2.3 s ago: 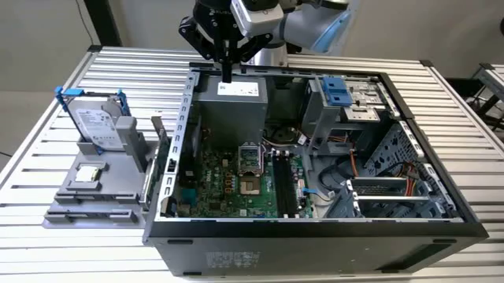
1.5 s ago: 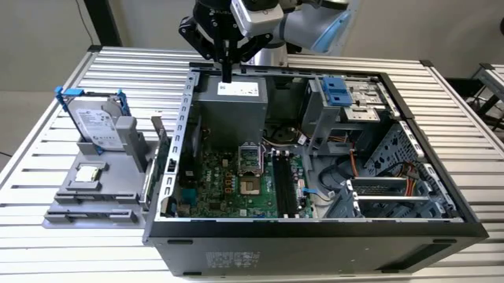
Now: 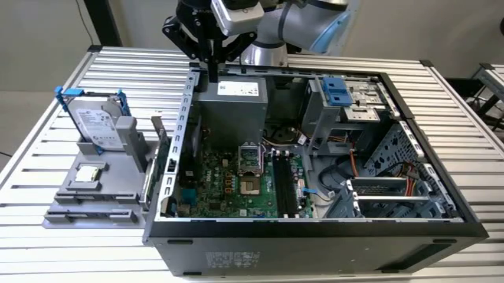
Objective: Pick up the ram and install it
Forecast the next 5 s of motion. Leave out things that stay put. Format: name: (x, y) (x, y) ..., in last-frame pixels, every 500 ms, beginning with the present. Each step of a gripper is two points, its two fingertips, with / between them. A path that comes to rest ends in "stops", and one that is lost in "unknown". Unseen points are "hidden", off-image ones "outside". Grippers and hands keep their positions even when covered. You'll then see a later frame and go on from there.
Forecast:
gripper: (214, 79)/(214, 79) (208, 81)/(208, 81) (201, 81)/(201, 81) (197, 81)/(197, 81) (190, 81)/(190, 81) (183, 81)/(183, 81) (175, 81)/(175, 81) (169, 81)/(169, 81) (161, 81)/(161, 81) (152, 80)/(152, 80) (144, 80)/(144, 80)

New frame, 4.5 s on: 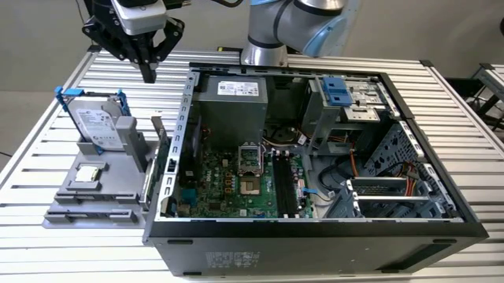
gripper: (152, 80)/(152, 80) (144, 80)/(144, 80) (136, 80)/(136, 80) (128, 80)/(128, 80) (119, 80)/(119, 80) (111, 79)/(111, 79) (104, 79)/(104, 79) (98, 79)/(98, 79) (90, 79)/(90, 79) (83, 79)/(83, 79) (76, 79)/(76, 79)

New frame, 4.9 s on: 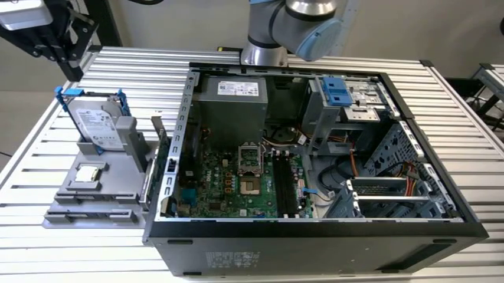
gripper: (78, 79)/(78, 79) (71, 79)/(71, 79) (65, 78)/(65, 78) (64, 78)/(64, 78) (63, 81)/(63, 81) (60, 85)/(60, 85) (57, 90)/(57, 90) (54, 95)/(54, 95) (50, 101)/(50, 101) (46, 107)/(46, 107) (41, 114)/(41, 114)

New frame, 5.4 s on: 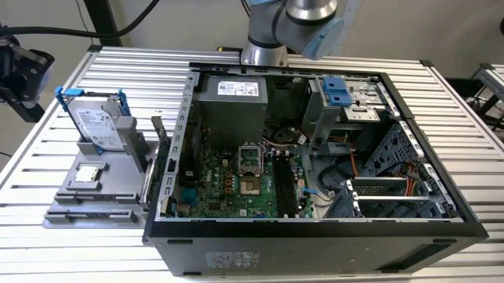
gripper: (38, 119)/(38, 119) (33, 125)/(33, 125) (30, 129)/(30, 129) stops

